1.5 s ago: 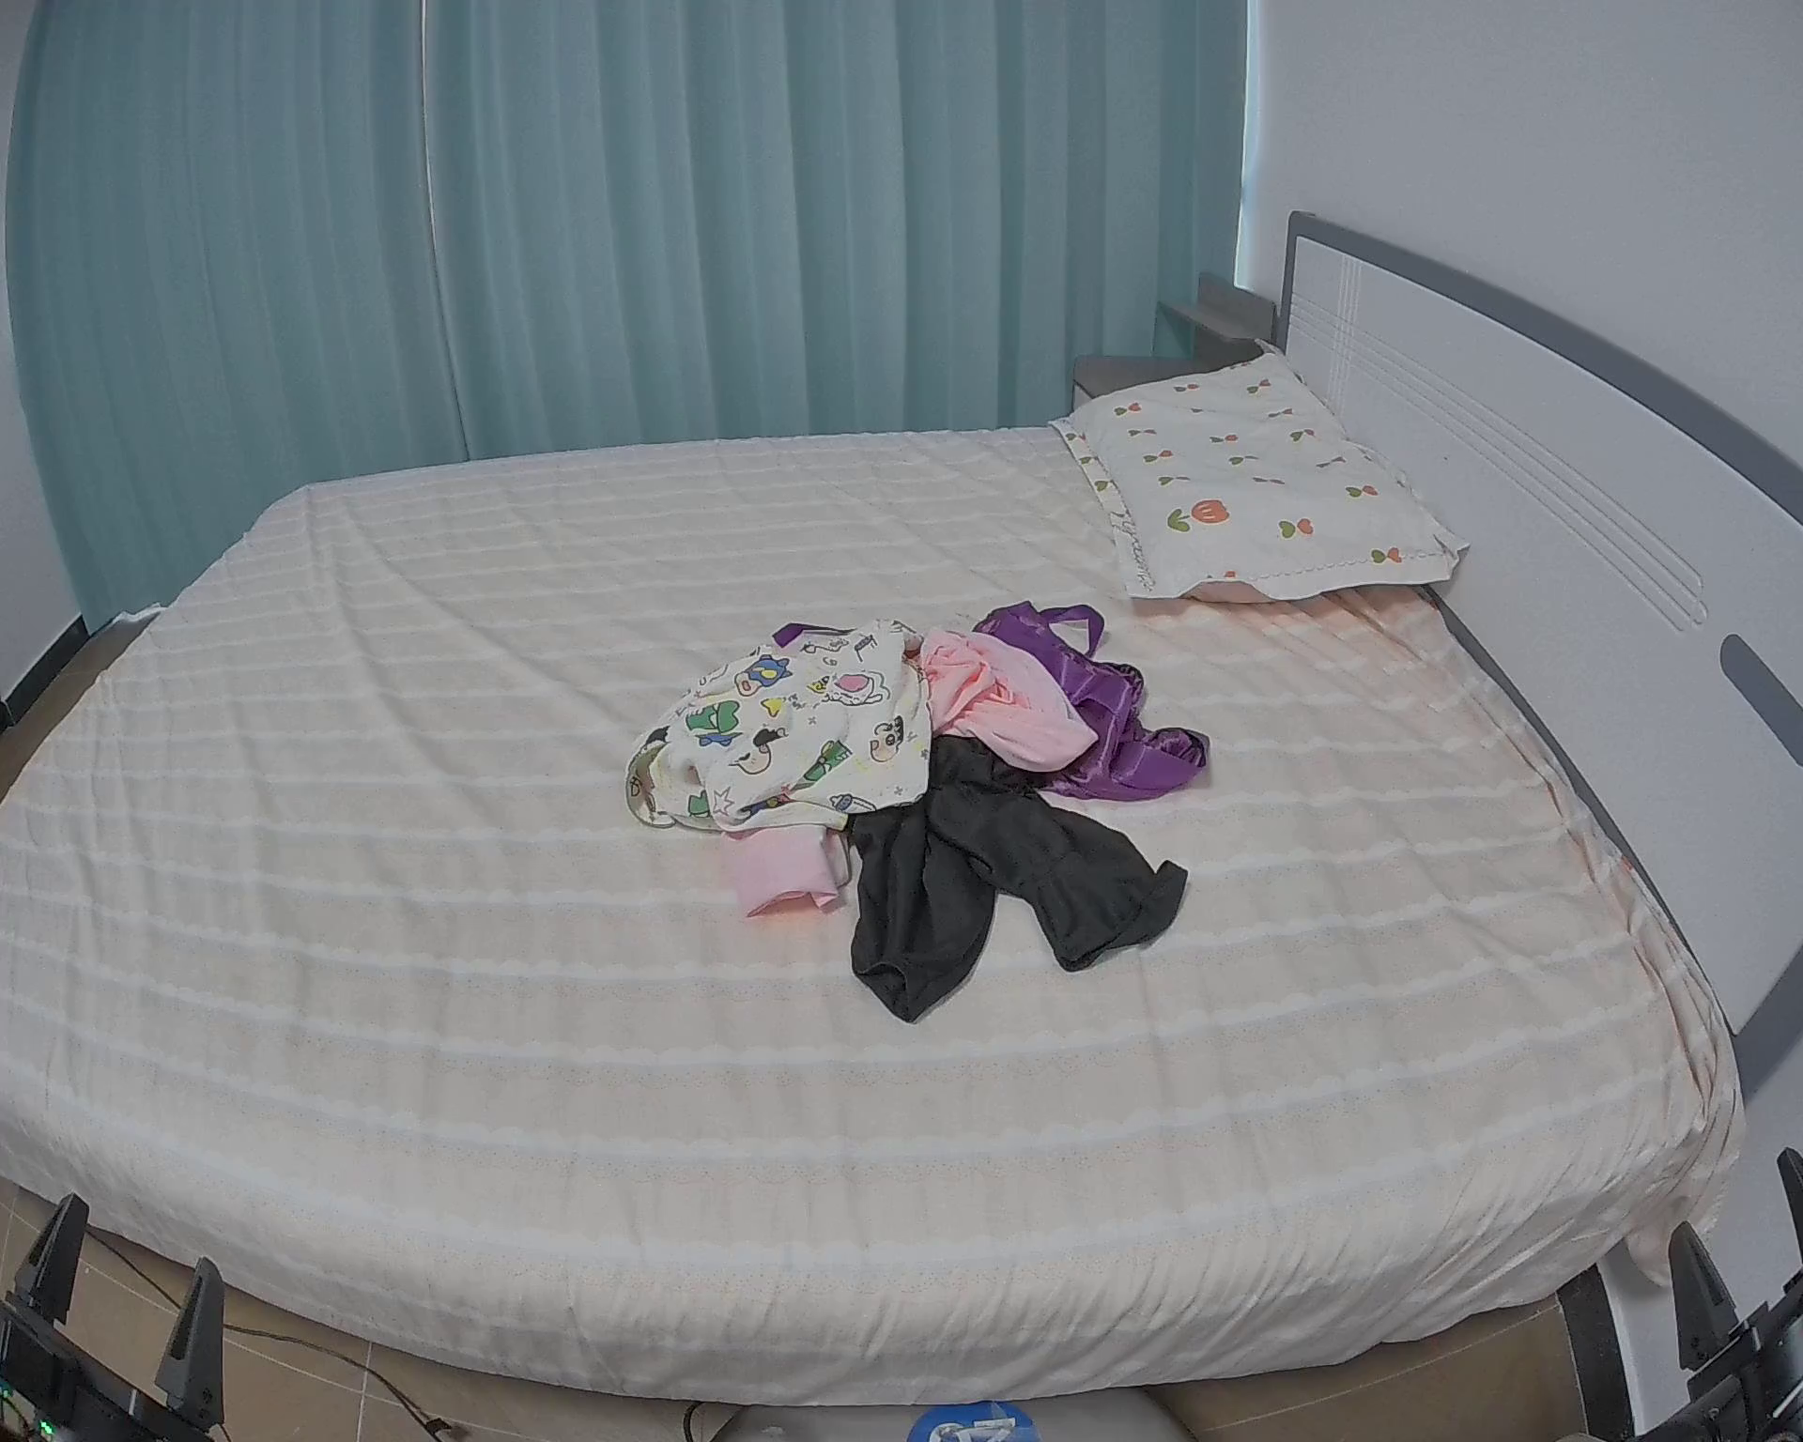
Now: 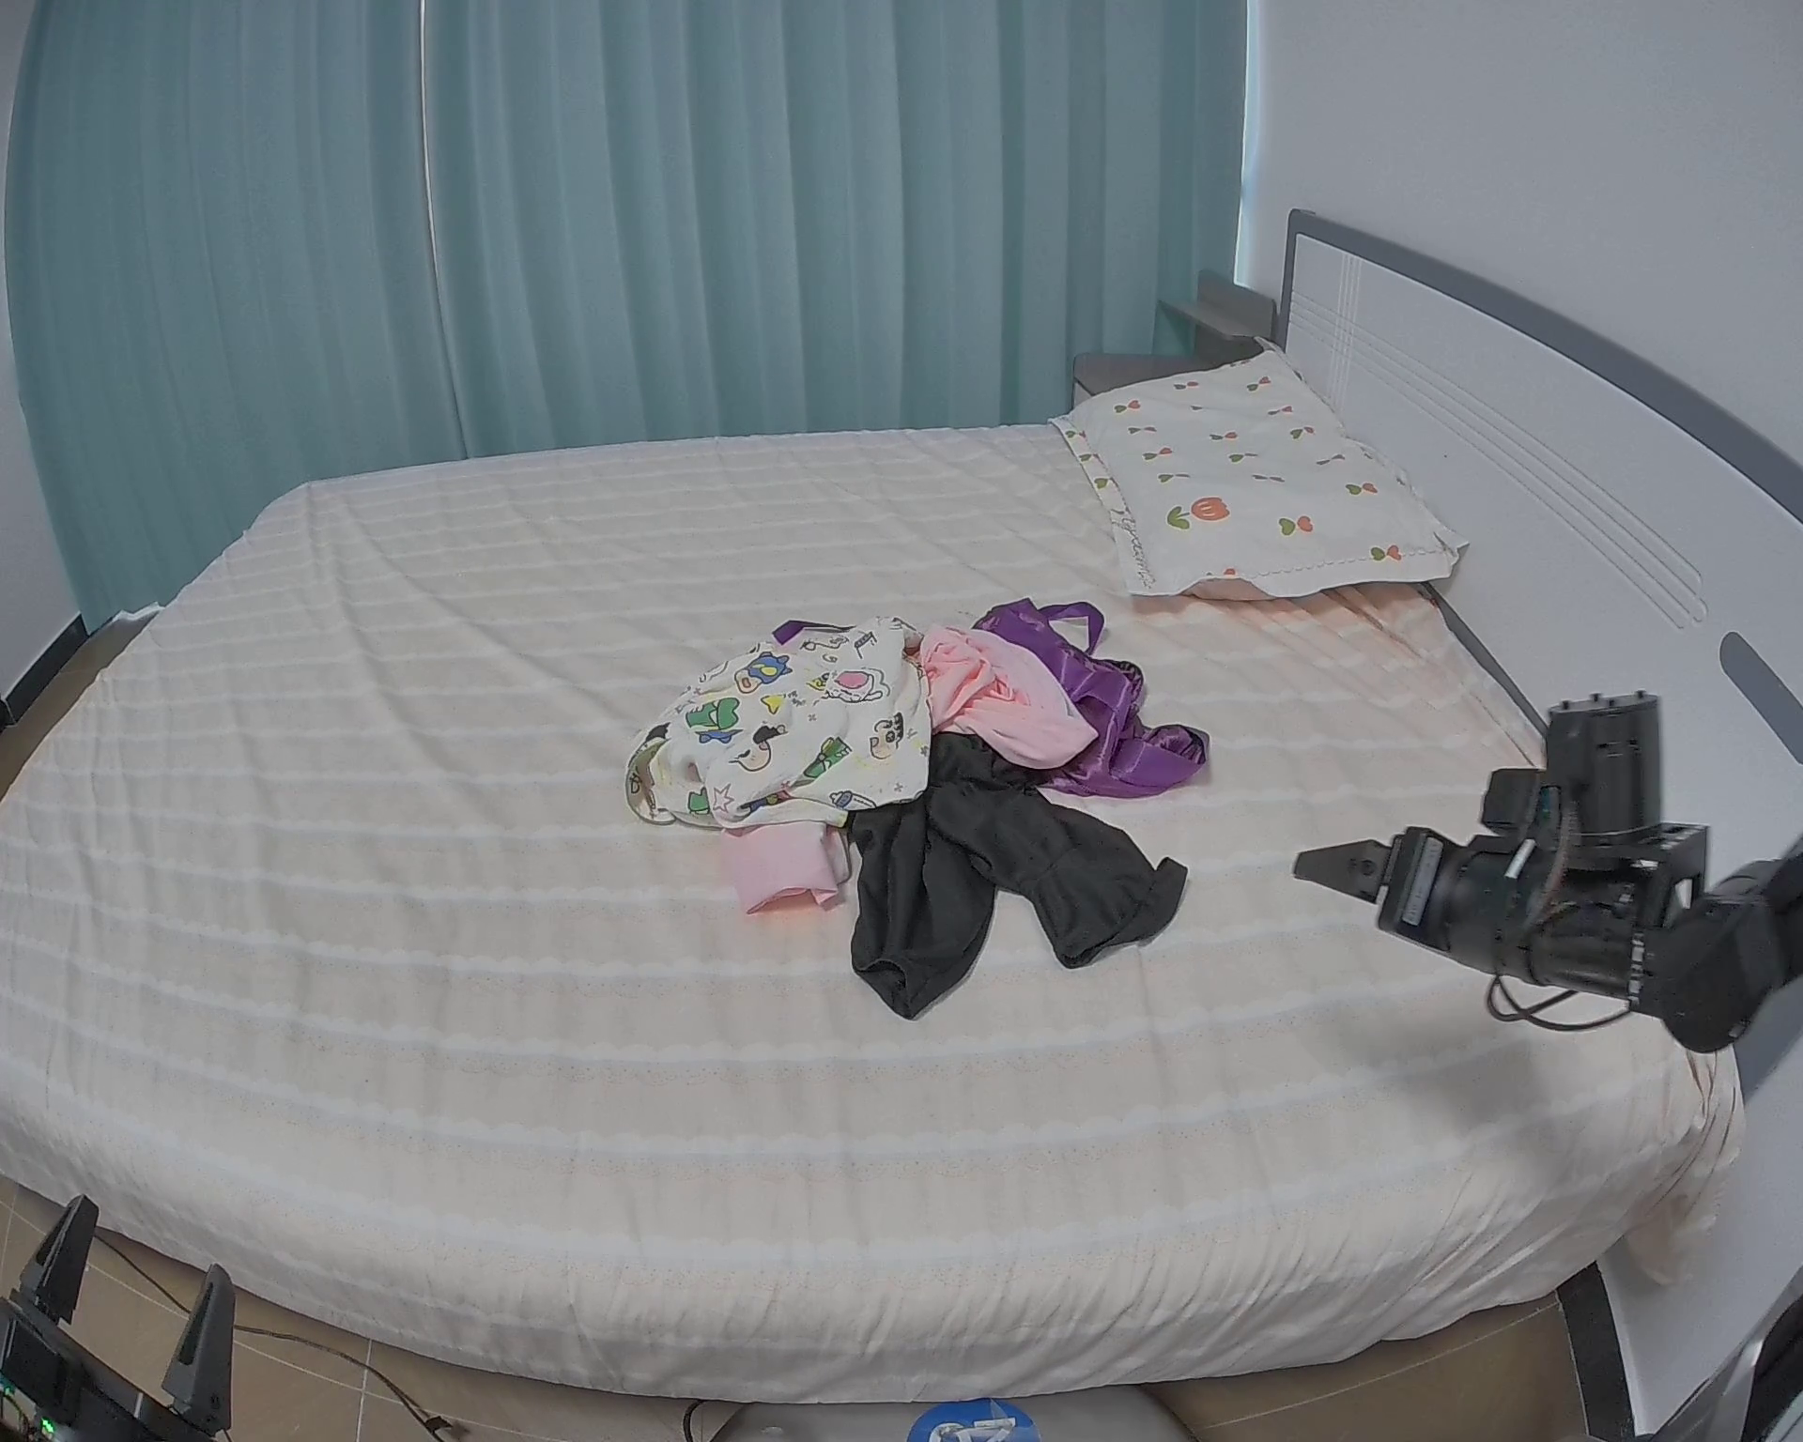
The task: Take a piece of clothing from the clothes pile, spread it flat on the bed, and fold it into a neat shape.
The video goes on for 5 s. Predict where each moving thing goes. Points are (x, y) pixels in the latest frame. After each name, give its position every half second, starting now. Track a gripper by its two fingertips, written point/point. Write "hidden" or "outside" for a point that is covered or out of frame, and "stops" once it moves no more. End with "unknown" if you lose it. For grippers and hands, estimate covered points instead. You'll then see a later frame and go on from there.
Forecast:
robot's left gripper: (91, 1202)/(220, 1271) (96, 1203)/(225, 1273) (87, 1201)/(214, 1269) (83, 1200)/(208, 1264) (39, 1070)/(133, 1115) (287, 996)/(405, 984) (608, 980)/(742, 929) (834, 986)/(947, 920) (859, 993)/(962, 924) (887, 998)/(893, 994) (836, 881)/(842, 875)
robot's right gripper: (1292, 856)/(1394, 905) (1134, 862)/(1226, 924) (1091, 860)/(1177, 918) (1129, 912)/(1135, 916) (1149, 925)/(1154, 929) (1173, 940)/(1178, 945) (1186, 957)/(1191, 962) (1192, 967)/(1197, 972) (1192, 969)/(1197, 974) (1191, 955)/(1196, 960) (1210, 855)/(1214, 860)

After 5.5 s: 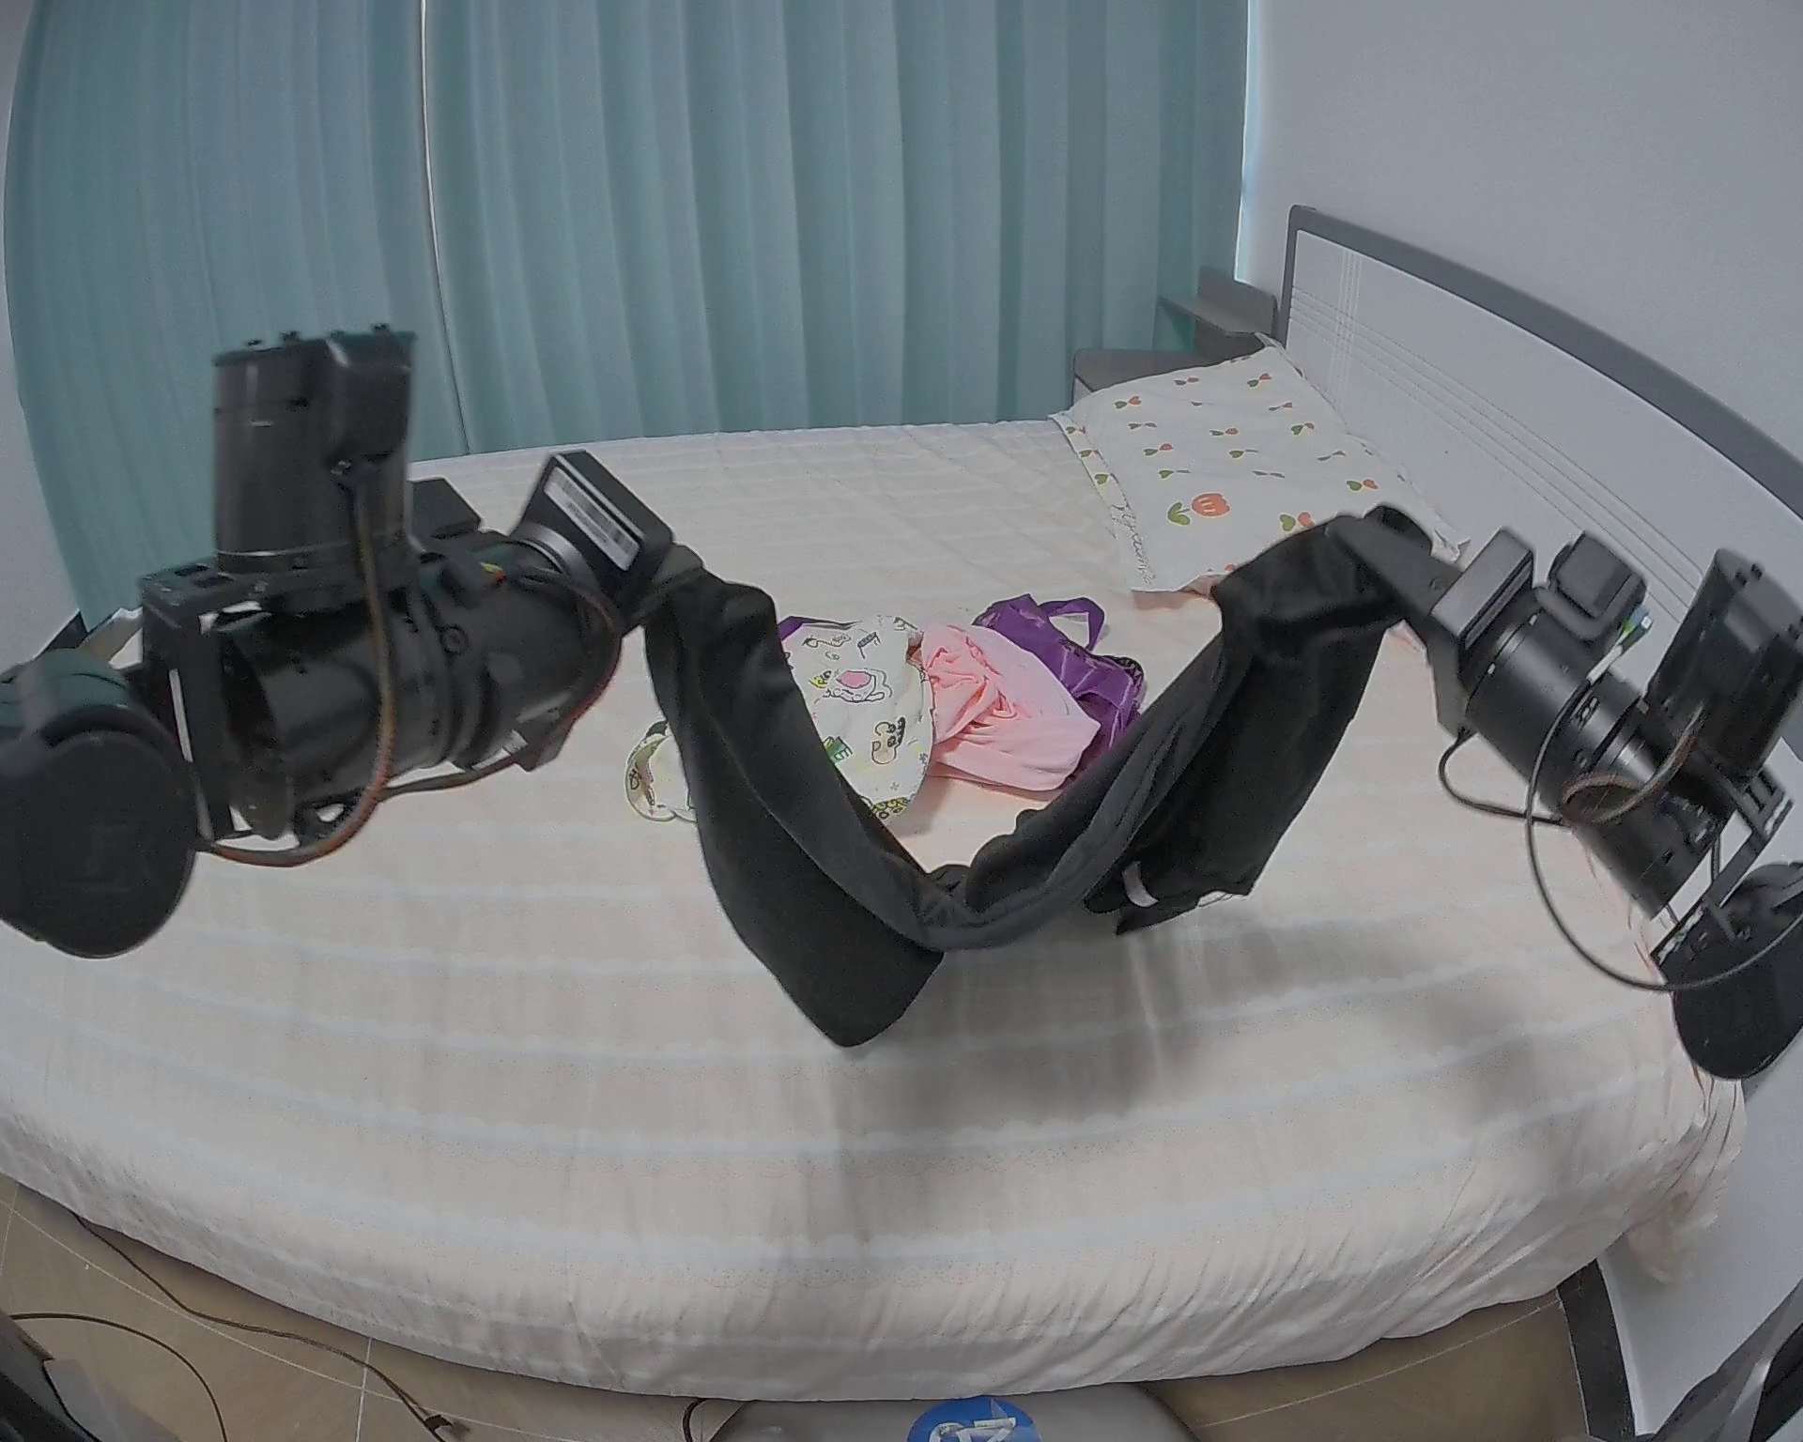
black T-shirt: (1023, 800) (980, 870) (962, 905) (961, 910) (962, 907) (967, 891) (957, 867) (950, 857) (944, 861) (945, 873) (947, 884)
robot's left gripper: (670, 558)/(676, 548) (601, 643)/(606, 634) (615, 735)/(620, 726) (613, 776)/(618, 767) (592, 758)/(596, 748) (545, 731)/(549, 721) (509, 718)/(513, 708) (471, 689)/(475, 678) (445, 662)/(448, 652) (439, 664)/(443, 654) (443, 694)/(446, 683)
robot's right gripper: (1363, 478)/(1366, 486) (1354, 512)/(1356, 520) (1310, 605)/(1313, 612) (1301, 624)/(1304, 631) (1305, 615)/(1308, 622) (1307, 591)/(1311, 599) (1290, 583)/(1294, 590) (1282, 556)/(1286, 563) (1278, 545)/(1282, 553) (1279, 546)/(1284, 553) (1287, 581)/(1291, 588)

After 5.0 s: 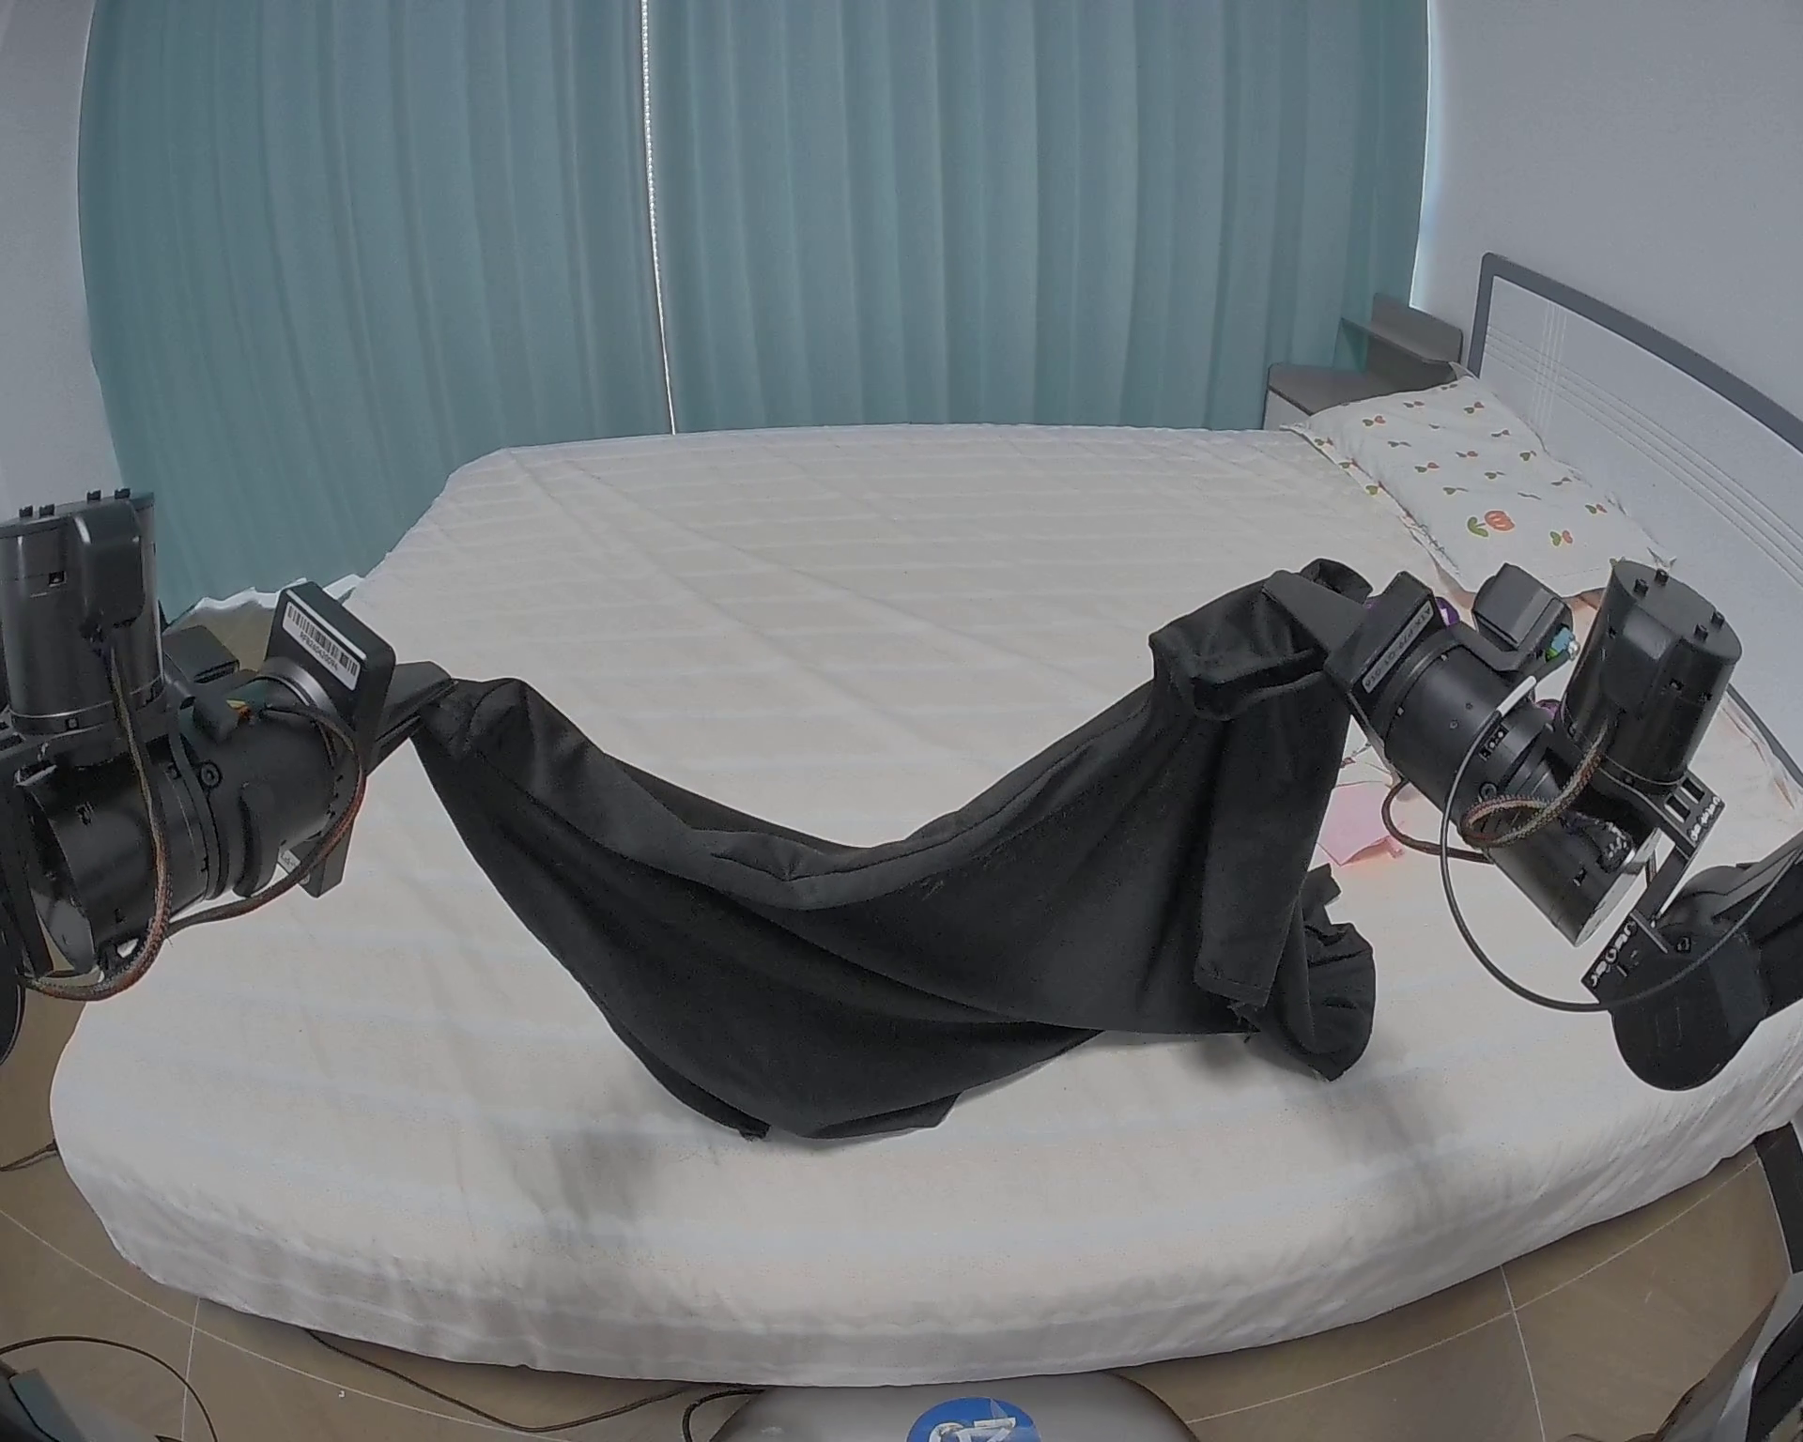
black T-shirt: (947, 884) (958, 851) (970, 818) (966, 805) (958, 797) (956, 871) (960, 947) (964, 1017) (968, 1061) (966, 1084) (966, 1084)
robot's left gripper: (443, 694)/(446, 683) (450, 726)/(453, 716) (409, 656)/(412, 645) (374, 493)/(377, 481) (495, 581)/(498, 571) (561, 654)/(565, 645) (583, 647)/(586, 639) (607, 674)/(610, 667) (611, 750)/(618, 734) (567, 810)/(620, 704) (534, 857)/(591, 749)
robot's right gripper: (1287, 581)/(1291, 588) (1320, 635)/(1324, 642) (1427, 497)/(1428, 507) (1498, 149)/(1499, 161) (1315, 309)/(1319, 317) (1259, 439)/(1264, 446) (1247, 493)/(1252, 499) (1230, 564)/(1235, 569) (1195, 624)/(1216, 645) (1198, 687)/(1274, 754) (1231, 730)/(1307, 795)

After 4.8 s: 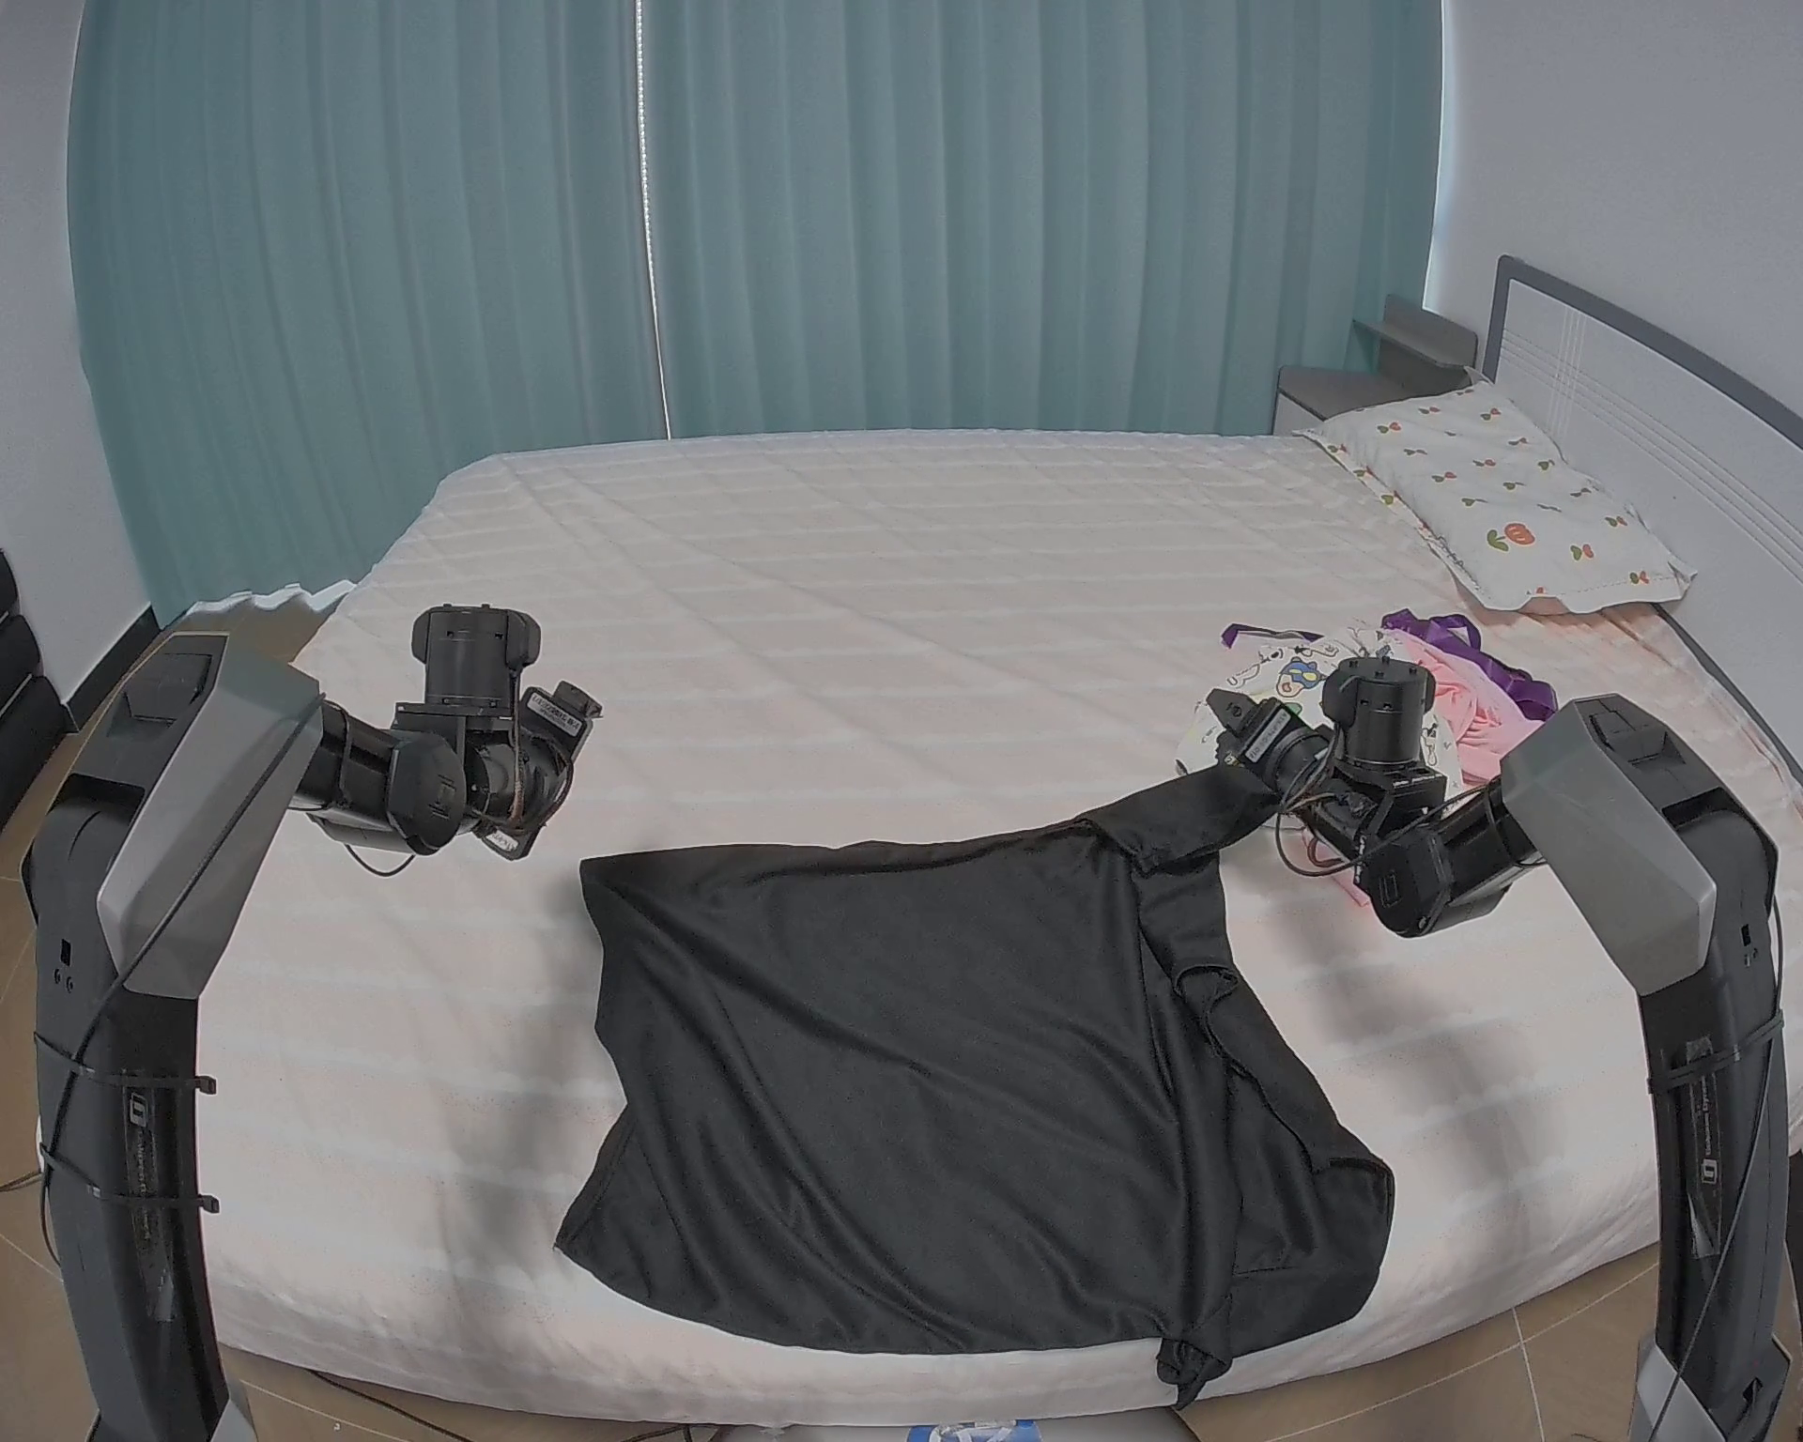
black T-shirt: (966, 1084) (966, 1084) (966, 1084) (966, 1084) (976, 1082) (989, 1075) (992, 1073) (992, 1073) (992, 1030) (992, 1013) (992, 1011)
robot's left gripper: (538, 823)/(594, 718) (531, 926)/(588, 806) (545, 973)/(585, 835) (541, 971)/(581, 832) (546, 977)/(585, 838) (553, 994)/(593, 858) (554, 1015)/(595, 881) (551, 1071)/(601, 941) (544, 1134)/(602, 1010) (556, 1138)/(629, 1030) (566, 1170)/(658, 1084)
robot's right gripper: (1224, 697)/(1299, 764) (1241, 813)/(1322, 874) (1184, 908)/(1274, 959) (1199, 934)/(1233, 952) (1273, 906)/(1279, 910) (1322, 839)/(1328, 843) (1293, 847)/(1364, 890) (1360, 897)/(1437, 951) (1375, 992)/(1450, 1045) (1351, 1037)/(1423, 1095) (1337, 1056)/(1412, 1112)

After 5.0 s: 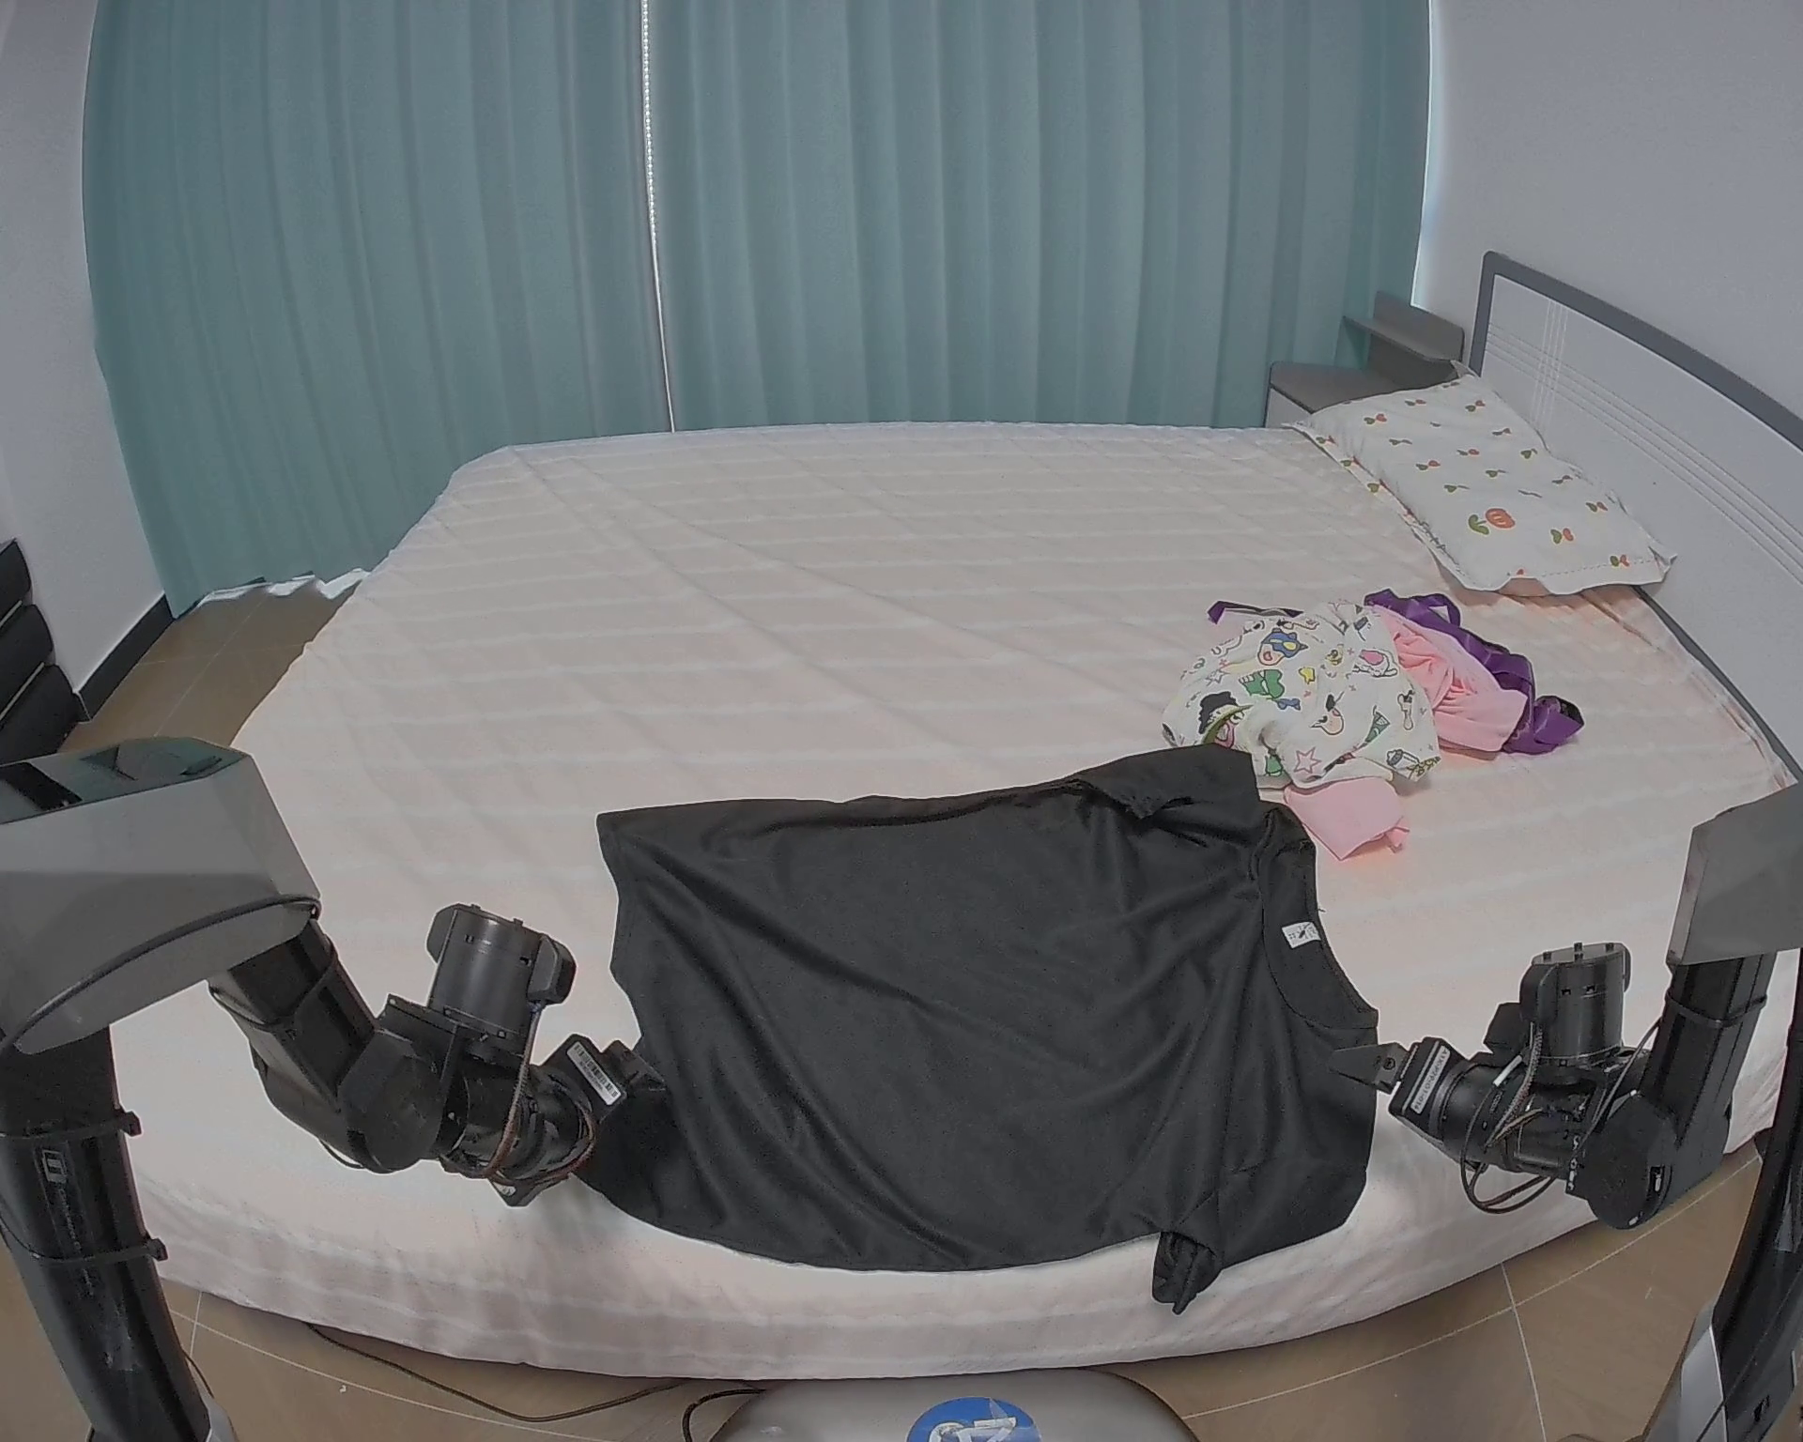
black T-shirt: (992, 1011) (992, 1011) (972, 1006) (972, 1015) (972, 1025) (969, 1036) (966, 1045) (966, 1052) (966, 1073) (964, 1079) (986, 1090)
robot's left gripper: (566, 1170)/(658, 1084) (601, 1166)/(607, 1162) (511, 1181)/(518, 1176) (503, 1180)/(510, 1175) (493, 1221)/(500, 1217) (504, 1249)/(513, 1246) (472, 1224)/(584, 1162) (493, 1155)/(587, 1067) stops
robot's right gripper: (1337, 1056)/(1412, 1112) (1329, 1083)/(1407, 1134) (1309, 1111)/(1391, 1154) (1340, 1131)/(1352, 1136) (1427, 1155)/(1431, 1156) (1433, 1126)/(1437, 1128) (1400, 1074)/(1480, 1114) (1382, 1066)/(1462, 1111) (1373, 1080)/(1454, 1122) stops

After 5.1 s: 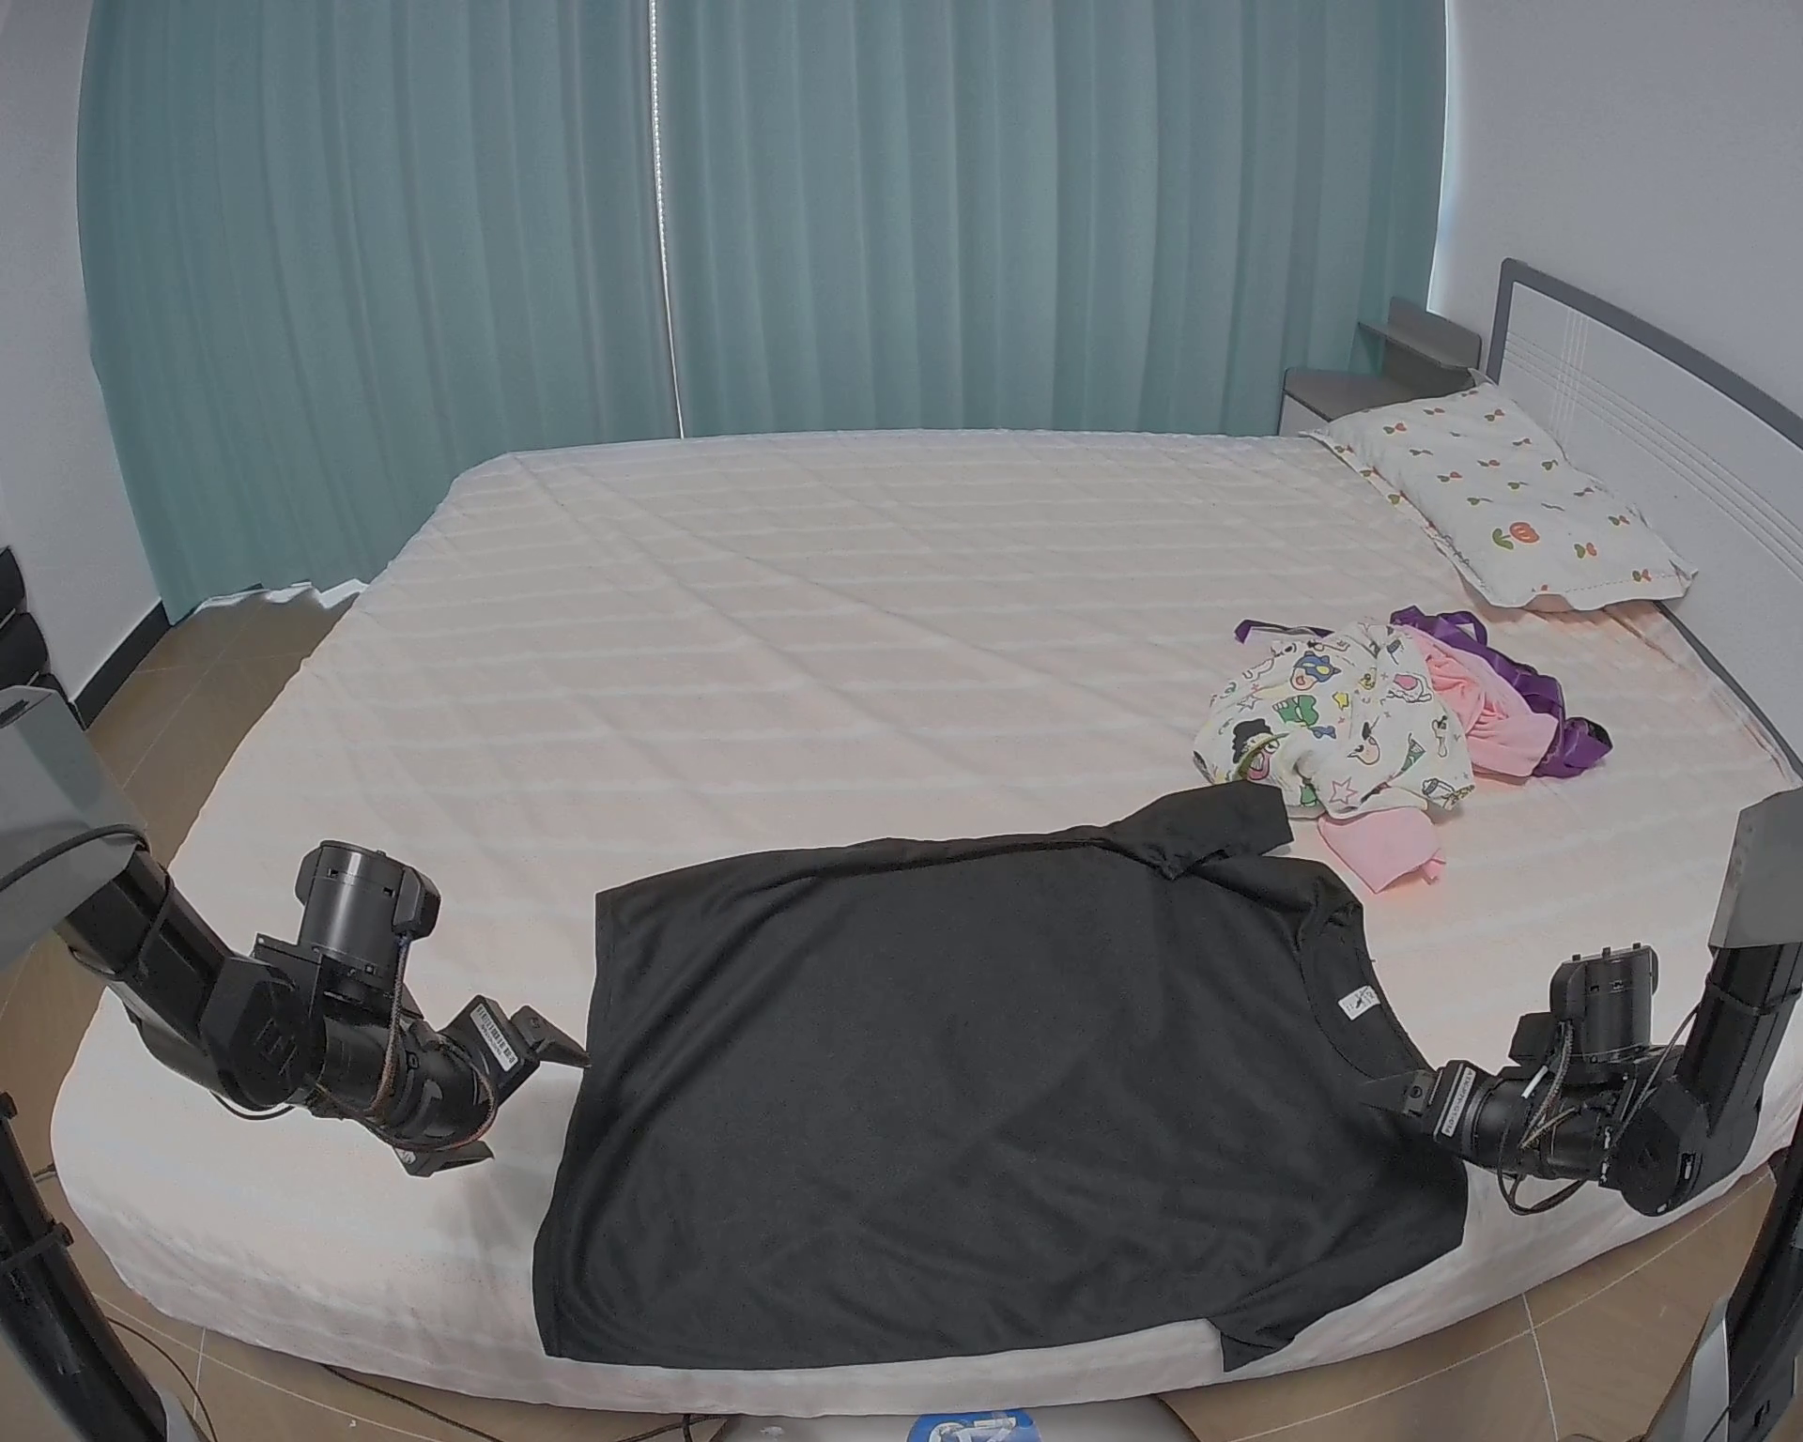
robot's left gripper: (490, 1146)/(583, 1056) (520, 1025)/(604, 923) (577, 912)/(657, 820) (593, 923)/(674, 844) (621, 878)/(633, 866) (547, 814)/(551, 809) (525, 865)/(591, 782) (536, 917)/(604, 819) (540, 1089)/(608, 979) (556, 1139)/(616, 1020) (564, 1167)/(621, 1047)
robot's right gripper: (1367, 1088)/(1449, 1129) (1367, 1085)/(1448, 1127) (1361, 1090)/(1443, 1131) (1350, 1103)/(1433, 1142) (1349, 1105)/(1432, 1144) (1349, 1100)/(1432, 1141) (1355, 1033)/(1424, 1095) (1358, 985)/(1412, 1069) (1316, 928)/(1366, 1021) (1200, 738)/(1258, 841) (1173, 724)/(1227, 818)

